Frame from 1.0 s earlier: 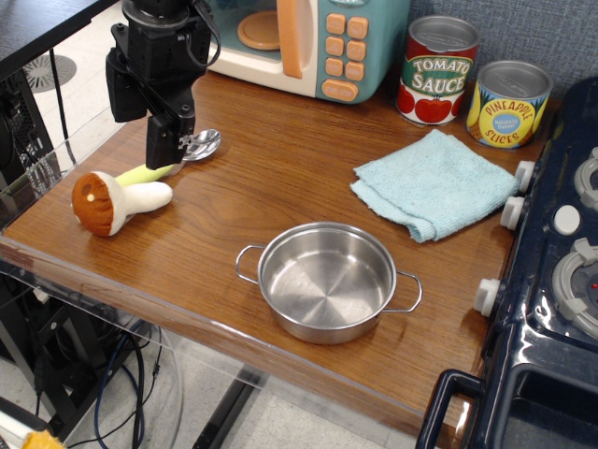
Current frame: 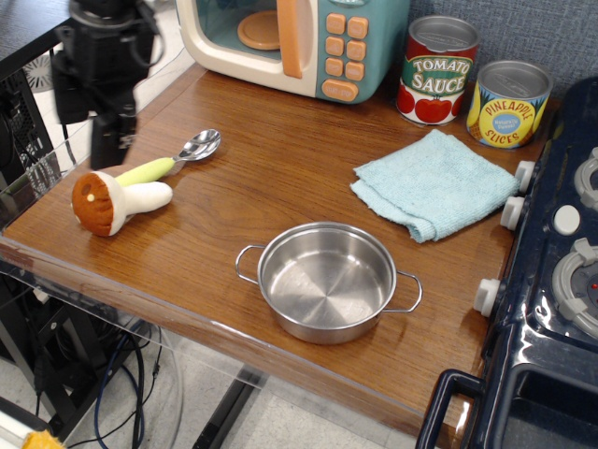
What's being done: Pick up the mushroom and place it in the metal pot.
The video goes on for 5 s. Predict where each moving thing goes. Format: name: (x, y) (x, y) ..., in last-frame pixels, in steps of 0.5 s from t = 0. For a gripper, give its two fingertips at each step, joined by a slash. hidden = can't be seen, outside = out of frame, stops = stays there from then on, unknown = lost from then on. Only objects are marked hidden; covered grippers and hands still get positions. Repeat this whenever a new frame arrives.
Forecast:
plush mushroom with brown cap: (118, 202) (118, 202) (118, 202) (123, 204) (123, 204) (145, 181) (201, 155) (285, 211) (330, 261) (323, 275) (315, 270)
black robot gripper: (107, 166)/(73, 120) (76, 198)/(47, 152) (85, 220)/(61, 181) (88, 214)/(72, 192) (92, 211)/(77, 200) (110, 188)/(95, 178) (163, 162)/(148, 153) (253, 221)/(234, 211) (306, 275)/(284, 262) (303, 290)/(280, 268) (292, 283)/(266, 221)

